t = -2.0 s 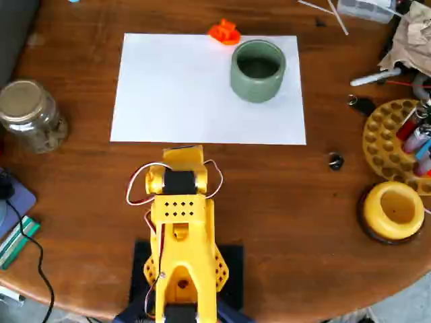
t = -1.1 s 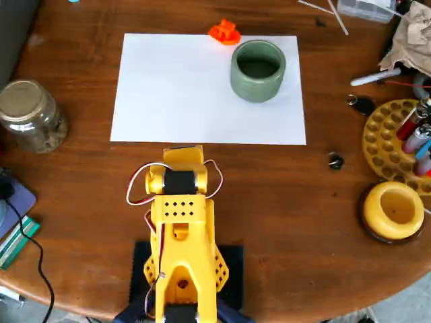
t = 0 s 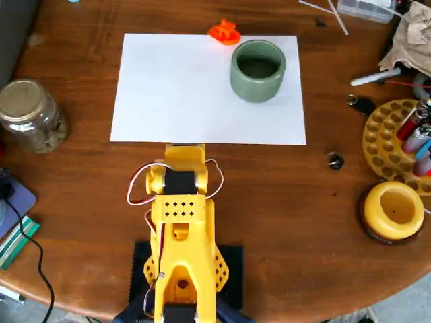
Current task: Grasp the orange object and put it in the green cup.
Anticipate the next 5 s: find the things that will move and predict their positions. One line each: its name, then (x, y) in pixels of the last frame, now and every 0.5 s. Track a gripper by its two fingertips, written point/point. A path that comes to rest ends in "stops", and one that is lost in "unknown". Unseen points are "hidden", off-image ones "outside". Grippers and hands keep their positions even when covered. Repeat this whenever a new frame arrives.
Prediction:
gripper: (188, 162)/(188, 162) (182, 100)/(182, 100) (184, 73)/(184, 73) (195, 59)/(195, 59) (200, 41)/(200, 41) (209, 26)/(209, 26) (214, 18)/(214, 18) (222, 12)/(222, 12) (222, 9)/(224, 9) (220, 21)/(225, 21) (220, 23)/(225, 23)

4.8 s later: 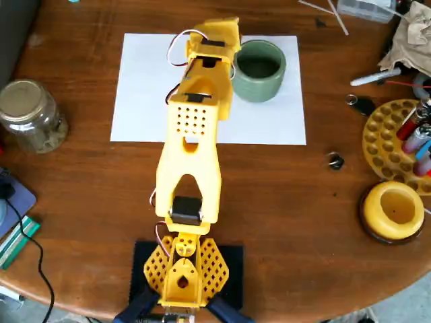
orange toy boat: hidden hidden (228, 34) (228, 34) (228, 34) (228, 34) hidden hidden hidden hidden (250, 20)
gripper: (220, 23)/(225, 23) (220, 21)/(221, 21) (221, 18)/(221, 18) (221, 18)/(225, 18) (220, 22)/(224, 22) (220, 22)/(223, 22) (221, 23)/(224, 23) (221, 23)/(221, 23) (221, 23)/(221, 23) (223, 11)/(223, 11) (236, 5)/(237, 5)

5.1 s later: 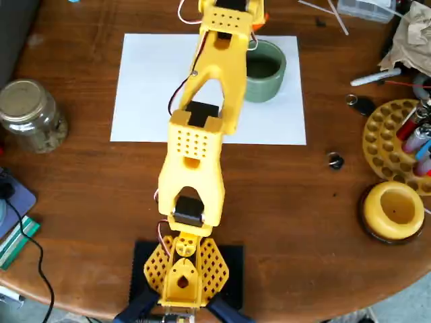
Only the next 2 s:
orange toy boat: (253, 19) (259, 33) (261, 48) (259, 58) (258, 68)
gripper: (241, 3)/(241, 3) (248, 16)/(249, 16) (250, 32)/(251, 32) (249, 40)/(249, 40) (249, 39)/(249, 39)

